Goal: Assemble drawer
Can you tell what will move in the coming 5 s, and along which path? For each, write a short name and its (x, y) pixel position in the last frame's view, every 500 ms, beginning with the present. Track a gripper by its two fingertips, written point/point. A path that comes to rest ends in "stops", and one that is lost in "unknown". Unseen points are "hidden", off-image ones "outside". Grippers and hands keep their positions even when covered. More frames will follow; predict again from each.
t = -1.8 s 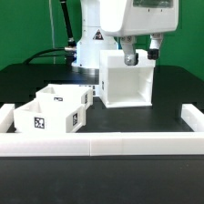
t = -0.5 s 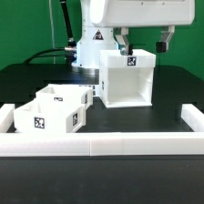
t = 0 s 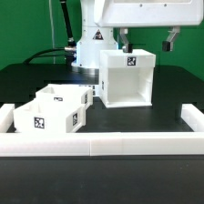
white drawer housing: (127, 78) (127, 78) (127, 78) (127, 78) (127, 78) (126, 78) (125, 78) (129, 81) (135, 90) (142, 98) (146, 99)
gripper: (131, 53)/(163, 52) (131, 43)/(160, 42) (130, 44)/(159, 44) (131, 50)/(158, 49) (135, 58)/(161, 57) (145, 59)/(149, 59) (146, 59)/(148, 59) (150, 61)/(151, 61) (157, 69)/(159, 69) (169, 77)/(171, 77) (175, 78)/(177, 78)

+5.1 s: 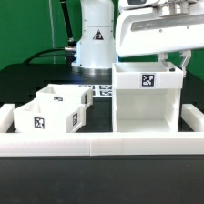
white drawer housing: (147, 99) (146, 98) (150, 97) (155, 97) (166, 98) (174, 102) stops
gripper: (176, 78)/(178, 77) (178, 79)/(181, 79) (173, 75)/(176, 75) (170, 73)/(172, 73) (173, 75)/(174, 74) (178, 80)/(179, 79) (179, 80)/(182, 79) (166, 72)/(187, 63) (131, 56)/(163, 43) (114, 57)/(151, 47) (67, 69)/(103, 63)

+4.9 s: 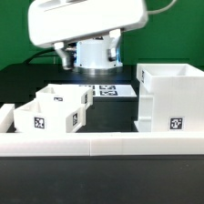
white drawer with knob: (49, 118) (49, 118) (49, 118) (49, 118) (49, 118) (49, 118) (49, 118) (49, 118) (49, 118) (46, 117) (49, 113)
gripper: (76, 67)/(112, 60) (67, 70)/(102, 64) (42, 92)/(73, 86) (46, 97)/(77, 92) (53, 103)/(84, 101) (54, 105)/(86, 104) (62, 116)/(93, 117) (62, 121)/(94, 122) (71, 121)/(80, 122) (74, 121)/(76, 121) (77, 114)/(79, 114)

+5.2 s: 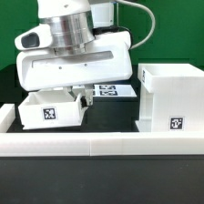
white drawer with knob: (52, 110) (57, 112) (61, 113) (65, 117) (69, 118) (78, 119) (82, 119) (92, 119) (101, 120) (112, 121) (122, 122)
gripper: (80, 107)/(83, 107) (82, 109)/(84, 108) (79, 108)/(81, 107) (75, 111)/(77, 110) (75, 112)/(76, 111) (80, 113)/(81, 112) (79, 113)/(79, 112) (83, 113)/(83, 113) (99, 116)/(99, 115) (99, 117)/(99, 116) (110, 118)/(109, 117)

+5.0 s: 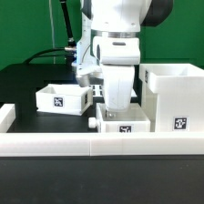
white drawer with knob: (122, 122) (123, 122) (124, 121) (126, 121) (131, 121) (134, 121) (138, 122) stops
gripper: (110, 118)/(109, 117) (112, 118)/(112, 117) (113, 116)/(112, 115) (115, 116)/(115, 115) (119, 116)/(119, 115) (121, 116)/(121, 116) (125, 117)/(125, 116) (125, 117)/(123, 113) (122, 102)/(118, 92) (94, 88)/(93, 79) (85, 111)/(82, 100)

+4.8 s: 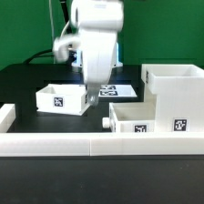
white drawer with knob: (136, 122) (136, 122) (136, 122) (136, 122) (144, 122) (162, 121) (171, 121) stops
gripper: (91, 103)/(88, 92) (80, 123)/(76, 110) (100, 127)/(95, 114) (99, 128)/(93, 114) (114, 130)/(109, 116) (138, 128)/(128, 114) (138, 128)/(128, 113) (94, 117)/(91, 105) (81, 97)/(84, 90) (78, 98)/(84, 91) (56, 88)/(77, 82)

